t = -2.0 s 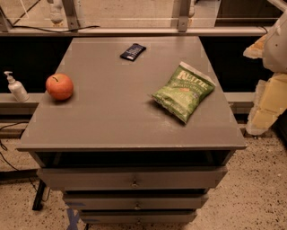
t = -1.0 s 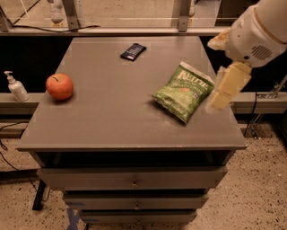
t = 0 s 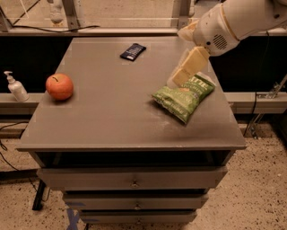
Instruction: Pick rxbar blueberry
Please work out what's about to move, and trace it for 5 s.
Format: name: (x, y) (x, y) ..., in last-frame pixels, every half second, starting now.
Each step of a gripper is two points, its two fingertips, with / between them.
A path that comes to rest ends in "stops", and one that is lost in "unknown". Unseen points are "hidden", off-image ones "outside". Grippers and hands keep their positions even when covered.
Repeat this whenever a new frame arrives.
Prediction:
robot gripper: (171, 86)/(179, 33) (162, 78)/(173, 32) (151, 66)/(162, 31) (140, 63)/(155, 29) (128, 64)/(145, 33) (124, 62)/(141, 38) (121, 56)/(138, 41) (122, 57)/(137, 42) (122, 58)/(136, 43) (125, 57)/(134, 46) (126, 57)/(131, 49)

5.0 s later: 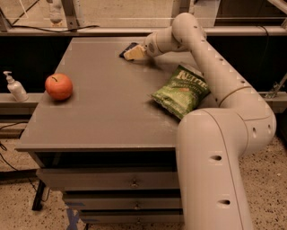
robot gripper: (126, 57)/(131, 49) (126, 55)/(129, 50) (127, 54)/(129, 51) (127, 54)/(129, 51) (127, 54)/(129, 51) (127, 54)/(129, 51) (127, 54)/(129, 51) (127, 54)/(129, 51) (127, 54)/(129, 51) (125, 56)/(131, 49) (121, 60)/(136, 45)

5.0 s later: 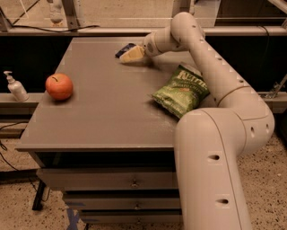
robot gripper: (121, 60)/(136, 45) (113, 60)/(126, 44) (111, 60)/(125, 43) (112, 59)/(125, 44) (116, 56)/(124, 47) (119, 54)/(123, 50) (119, 54)/(122, 51) (120, 43)/(121, 39) (121, 37)/(121, 33) (124, 37)/(123, 34) (132, 45)/(132, 41)

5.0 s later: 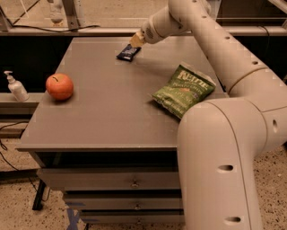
dark blue snack bar: (129, 53) (129, 53) (129, 53) (128, 53) (125, 53) (125, 53) (126, 48) (126, 42) (126, 41) (134, 52) (141, 71)
robot gripper: (132, 45)/(132, 41) (124, 54)/(133, 42) (118, 60)/(133, 42) (119, 60)/(131, 45) (122, 59)/(128, 50) (123, 58)/(127, 51) (124, 51)/(126, 46) (124, 44)/(125, 40) (124, 43)/(125, 39) (132, 39)/(132, 35) (137, 38)/(136, 35)

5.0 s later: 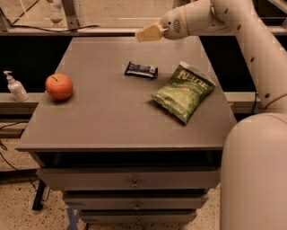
dark blue snack bar: (141, 71) (141, 71) (141, 71) (141, 71) (141, 71) (141, 71) (141, 71) (142, 70) (143, 70) (143, 69) (140, 64)
robot gripper: (137, 38)/(136, 35) (139, 43)/(138, 39) (140, 51)/(139, 47) (138, 61)/(141, 50) (135, 70)/(142, 52) (134, 75)/(143, 54) (133, 79)/(143, 57) (135, 78)/(143, 62) (139, 74)/(142, 66) (138, 72)/(140, 65) (135, 66)/(138, 61)

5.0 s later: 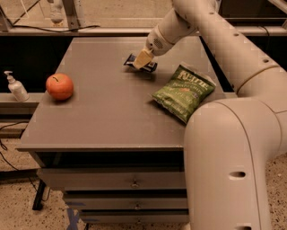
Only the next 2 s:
dark blue snack bar: (140, 64) (133, 48) (130, 40) (129, 40) (126, 41)
robot gripper: (135, 66)/(138, 61) (128, 50)/(130, 44) (125, 42)/(126, 36) (124, 41)/(126, 35) (121, 40)/(122, 34)

